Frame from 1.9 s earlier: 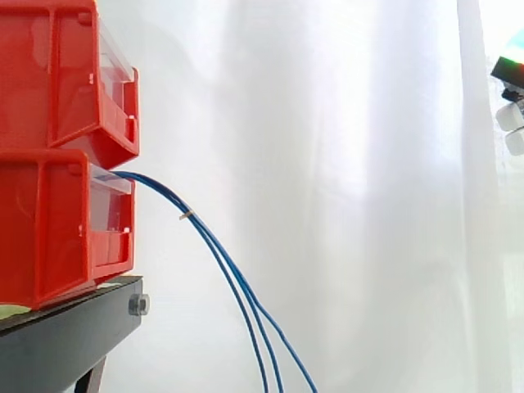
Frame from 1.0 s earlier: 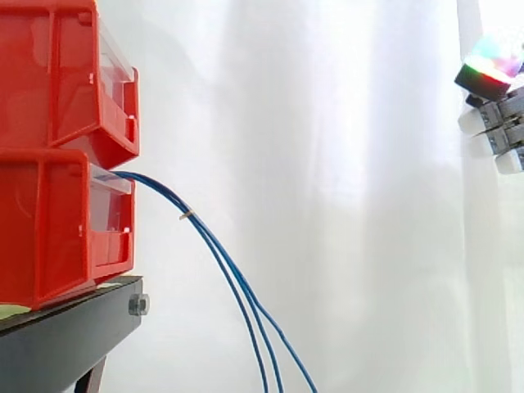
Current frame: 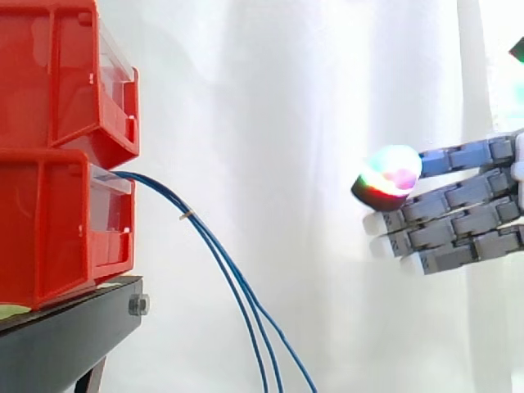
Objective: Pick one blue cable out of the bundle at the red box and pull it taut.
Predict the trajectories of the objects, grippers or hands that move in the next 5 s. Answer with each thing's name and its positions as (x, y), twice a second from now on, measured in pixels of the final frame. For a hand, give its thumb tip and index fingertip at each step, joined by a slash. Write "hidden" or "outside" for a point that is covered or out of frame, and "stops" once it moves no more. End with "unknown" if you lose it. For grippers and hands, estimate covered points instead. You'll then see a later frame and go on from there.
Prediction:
five-fingered robot hand: (520, 102)/(378, 174) (481, 131)/(359, 207) (382, 191)/(264, 264) (352, 203)/(232, 275) (322, 216)/(201, 286) (311, 214)/(186, 284) (314, 202)/(182, 272) (265, 255)/(135, 332) (262, 229)/(141, 295) (264, 214)/(157, 272) (266, 229)/(171, 284)

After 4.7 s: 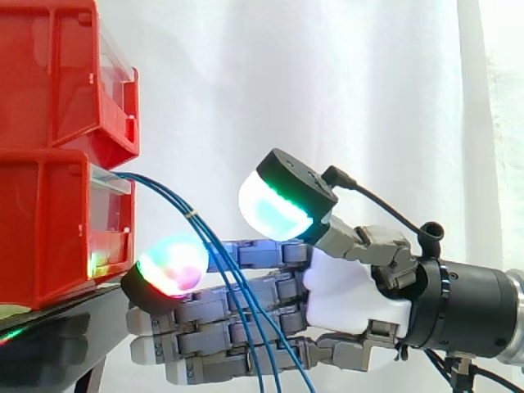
blue cable: (231, 264) (231, 264) (231, 264) (234, 262) (241, 260) (241, 260) (241, 259) (249, 257) (256, 255) (275, 246) (294, 237)
blue cable with tape tag: (217, 261) (217, 261) (217, 261) (220, 260) (227, 257) (231, 255) (235, 254) (241, 252) (247, 251) (262, 239) (277, 227)
blue cable: (226, 259) (226, 259) (226, 259) (229, 257) (234, 255) (236, 255) (238, 254) (244, 252) (250, 250) (264, 238) (279, 227)
five-fingered robot hand: (265, 211)/(165, 267) (266, 242)/(175, 296) (253, 246)/(183, 280) (258, 229)/(189, 264) (261, 219)/(193, 259) (256, 225)/(194, 252) (251, 231)/(194, 246) (263, 223)/(203, 248) (276, 214)/(211, 250) (291, 224)/(227, 239) (307, 233)/(242, 229)

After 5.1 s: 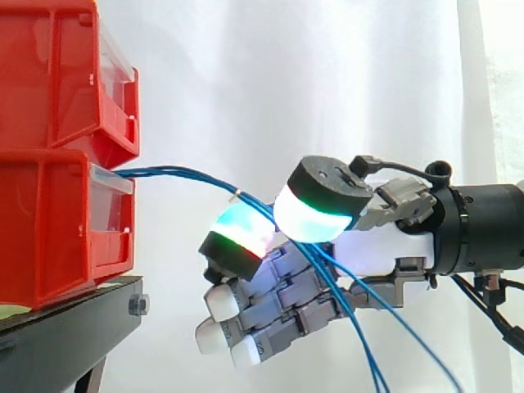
blue cable: (306, 240) (308, 235) (305, 234) (309, 234) (312, 234) (314, 234) (317, 239) (318, 238) (328, 233) (333, 228) (336, 229)
blue cable with tape tag: (282, 228) (284, 224) (279, 228) (263, 239) (259, 245) (263, 248) (224, 248) (228, 250) (230, 251) (225, 251) (220, 252)
blue cable: (286, 229) (289, 225) (288, 225) (289, 227) (293, 231) (298, 236) (245, 243) (236, 245) (234, 247) (226, 249) (224, 254)
five-fingered robot hand: (306, 219)/(245, 228) (285, 191)/(250, 226) (288, 198)/(253, 229) (293, 203)/(256, 229) (297, 208)/(258, 229) (301, 213)/(258, 229) (308, 233)/(255, 228) (296, 203)/(254, 228) (288, 179)/(254, 219) (277, 168)/(255, 210) (276, 171)/(255, 211)

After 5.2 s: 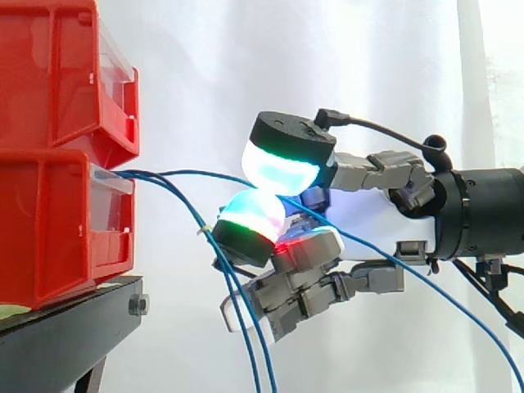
blue cable: (337, 230) (333, 226) (331, 223) (312, 249) (312, 242) (294, 259) (292, 263) stops
blue cable with tape tag: (218, 253) (224, 252) (224, 250) (201, 250) (202, 250) (201, 250) (195, 251) stops
five-fingered robot hand: (277, 174)/(255, 212) (297, 188)/(277, 227) (322, 201)/(305, 237) (327, 236)/(301, 269) (327, 229)/(296, 261) (344, 269)/(313, 300) (351, 281)/(319, 312) (352, 284)/(319, 315) stops

